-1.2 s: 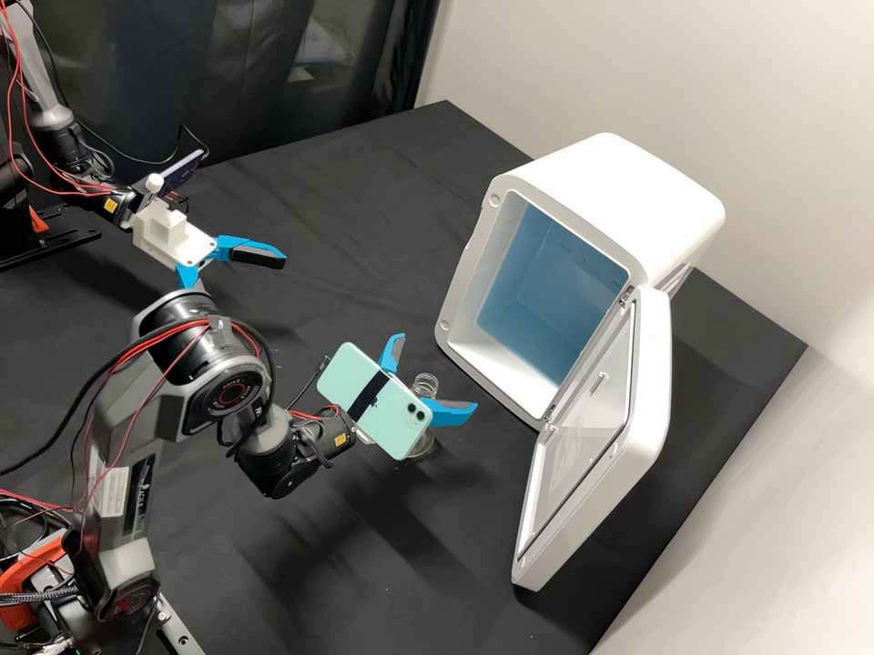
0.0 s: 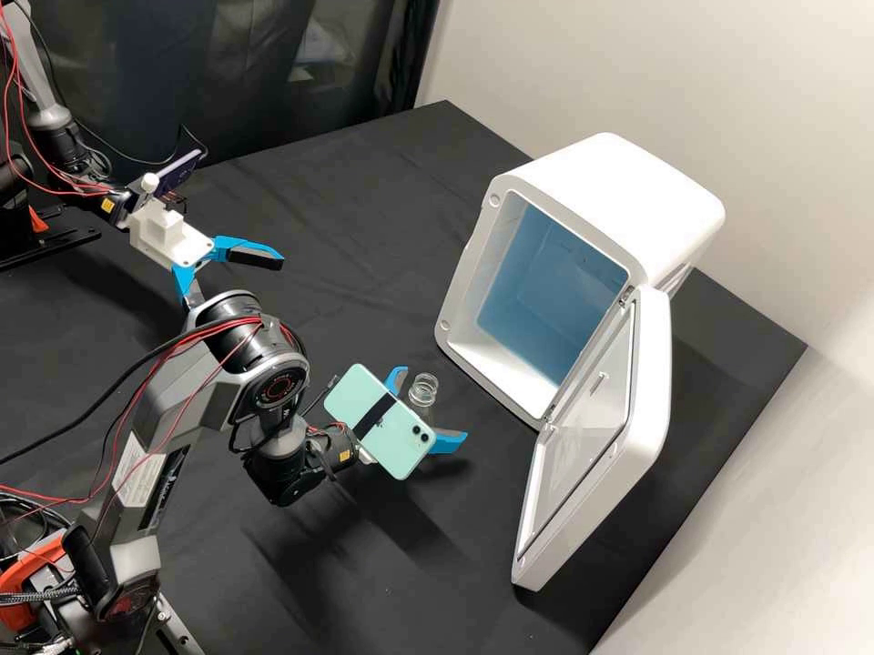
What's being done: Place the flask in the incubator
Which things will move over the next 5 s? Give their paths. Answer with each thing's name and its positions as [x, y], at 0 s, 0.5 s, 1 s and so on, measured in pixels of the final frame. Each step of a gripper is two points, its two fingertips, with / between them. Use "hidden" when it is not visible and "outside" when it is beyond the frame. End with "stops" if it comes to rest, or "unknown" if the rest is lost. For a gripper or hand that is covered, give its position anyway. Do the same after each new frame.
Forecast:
clear glass flask: [418, 420] [418, 420] [419, 419] [437, 412] [456, 398] [483, 362] [516, 332] [517, 326] stops
right gripper: [407, 367]/[467, 437] [413, 377]/[460, 433] [416, 381]/[458, 427] [440, 368]/[478, 419] [462, 351]/[500, 404] [487, 319]/[528, 371] [519, 295]/[561, 345] [520, 290]/[561, 340] [521, 285]/[561, 335] stops

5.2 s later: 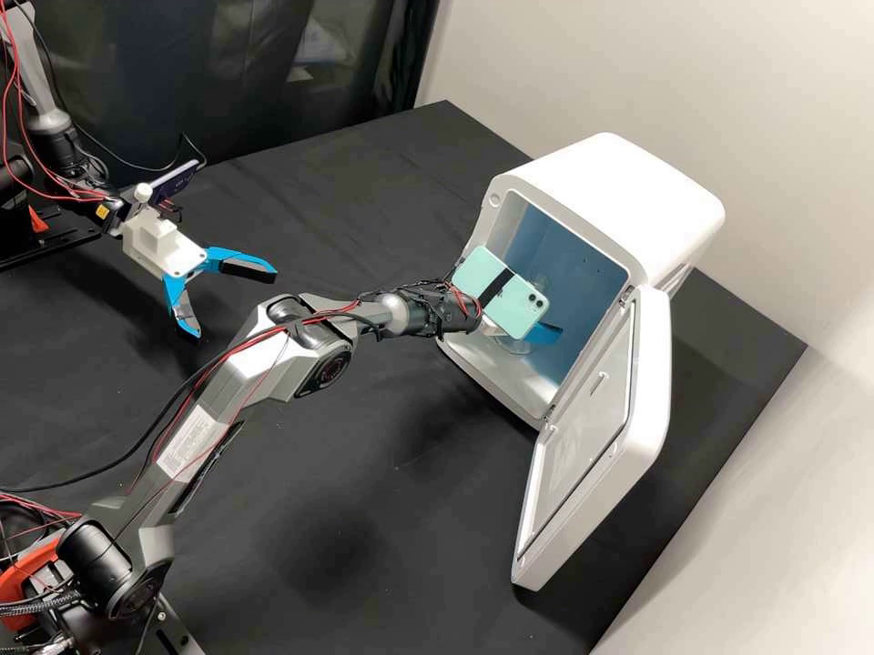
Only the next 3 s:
clear glass flask: [518, 322] [514, 331] [513, 332] [513, 332] [513, 332] [516, 335] [526, 341]
right gripper: [522, 285]/[561, 333] [515, 281]/[563, 343] [509, 278]/[565, 351] [497, 282]/[551, 350] [491, 288]/[545, 356] [498, 305]/[551, 376] [508, 318]/[561, 390]

